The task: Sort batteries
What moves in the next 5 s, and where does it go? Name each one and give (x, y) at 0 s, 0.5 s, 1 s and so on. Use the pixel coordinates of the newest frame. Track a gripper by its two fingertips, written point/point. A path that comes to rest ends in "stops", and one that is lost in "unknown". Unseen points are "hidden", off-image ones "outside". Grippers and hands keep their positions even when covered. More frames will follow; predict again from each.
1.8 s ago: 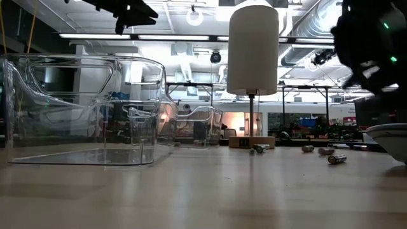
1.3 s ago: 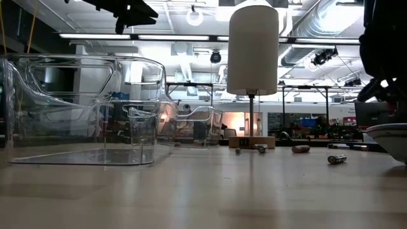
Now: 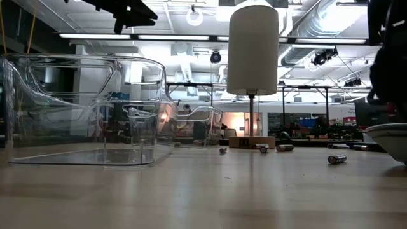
robot's right gripper: outside outside outside outside outside outside (376, 153)/(376, 153) outside outside outside outside

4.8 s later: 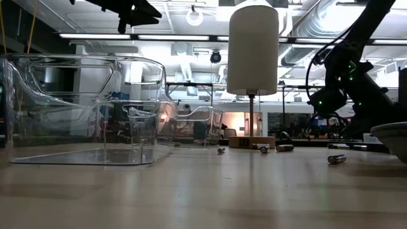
black and silver battery: (286, 148) (289, 147) (293, 146) (296, 146) (291, 146) (287, 146) stops
small silver battery: (360, 148) (360, 148) (359, 148) (359, 149) (340, 148) (322, 147) (306, 147) stops
black and copper battery: (333, 146) (328, 146) (322, 146) (316, 146) stops
small dark battery: (343, 148) (331, 147) (320, 147) (308, 146) (304, 146) (300, 146) stops
robot's right gripper: outside (366, 147)/(366, 147) (357, 126)/(357, 126) (364, 138)/(364, 138) (353, 146)/(353, 146) (355, 135)/(355, 135) (346, 136)/(346, 136) (343, 147)/(343, 147) (321, 126)/(321, 126) (340, 124)/(340, 124) (339, 136)/(339, 136)

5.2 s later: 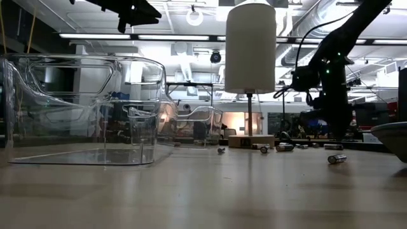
black and silver battery: (264, 150) (264, 150) (264, 150) (264, 150) (264, 150) (264, 150) (260, 150) (253, 149) stops
black and silver battery: (333, 147) (334, 147) (334, 147) (336, 147) (318, 148) (286, 149) (270, 149) (265, 149) stops
small silver battery: (304, 147) (304, 147) (304, 147) (304, 147) (304, 147) (304, 147) (304, 147) (304, 147) (312, 147) (322, 127) (251, 104)
robot's left gripper: (159, 22)/(162, 17) (159, 22)/(162, 17) (159, 22)/(162, 17) (159, 22)/(162, 17) (159, 22)/(162, 17) (159, 22)/(162, 17) (159, 22)/(162, 17) (159, 22)/(162, 17) (159, 22)/(161, 17) (158, 27)/(160, 22) (155, 33)/(158, 29)
robot's right gripper: (340, 141)/(340, 141) (328, 142)/(340, 140) (335, 151)/(347, 146) (346, 150)/(348, 150) (331, 140)/(331, 140) (300, 130)/(300, 130) (299, 127)/(307, 127) (300, 148)/(314, 149) (318, 153)/(319, 153) (325, 125)/(325, 125) (234, 76)/(234, 76)

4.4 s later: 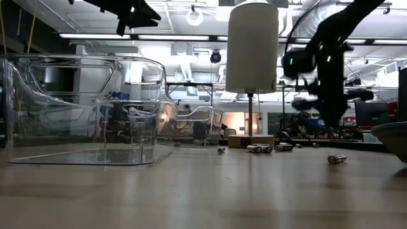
small silver battery: (331, 130) (260, 107) (192, 86) (170, 108) (147, 130) (125, 150) (129, 149) (135, 149) stops
robot's left gripper: (158, 25)/(161, 20) (155, 33)/(158, 29) (154, 37)/(157, 32) (152, 41)/(155, 37) (152, 41)/(155, 37) (166, 42)/(169, 37) (181, 60)/(183, 54) (175, 47)/(177, 41) (162, 31)/(164, 26) (160, 34)/(162, 29) (161, 34)/(162, 29)
robot's right gripper: (331, 131)/(331, 131) (243, 77)/(244, 77) (193, 81)/(193, 81) (162, 56)/(162, 56) (167, 54)/(171, 69) (246, 33)/(252, 40) (330, 100)/(343, 100) (332, 129)/(342, 131) (321, 138)/(326, 139) (306, 121)/(311, 121) (315, 138)/(321, 138)

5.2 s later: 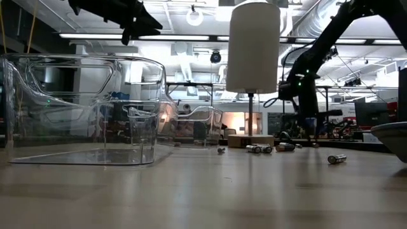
black and copper battery: (315, 146) (315, 146) (299, 94) (282, 42) hidden hidden (179, 48) (179, 124) (179, 144) stops
robot's left gripper: (160, 34)/(162, 29) (159, 35)/(161, 30) (158, 35)/(160, 31) (157, 36)/(159, 32) (157, 36)/(159, 32) (157, 36)/(159, 32) (153, 39)/(155, 35) (150, 41)/(153, 37) stops
robot's right gripper: (312, 142)/(317, 141) (315, 147)/(320, 147) (308, 135)/(309, 135) (274, 49)/(275, 50) outside outside (178, 45)/(179, 45) (177, 44)/(183, 49) outside (291, 18)/(302, 18) (290, 56)/(300, 56)

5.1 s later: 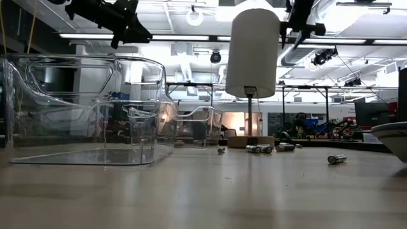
small dark battery: (299, 146) (299, 146) (299, 146) (299, 146) (299, 146) (299, 146) (299, 146) (299, 146) (299, 146) (301, 146) (312, 133)
robot's left gripper: (150, 41)/(152, 38) (150, 41)/(152, 38) (150, 41)/(152, 38) (150, 41)/(152, 38) (150, 41)/(152, 37) (152, 34)/(155, 30) stops
robot's right gripper: (283, 55)/(293, 55) (263, 33)/(271, 37) (283, 14)/(291, 18) (311, 45)/(322, 43) (311, 50)/(321, 49) (305, 62)/(315, 63) (307, 103)/(317, 102) (308, 128)/(319, 127) (294, 143)/(305, 142) (298, 151)/(308, 151) (315, 136)/(315, 136)

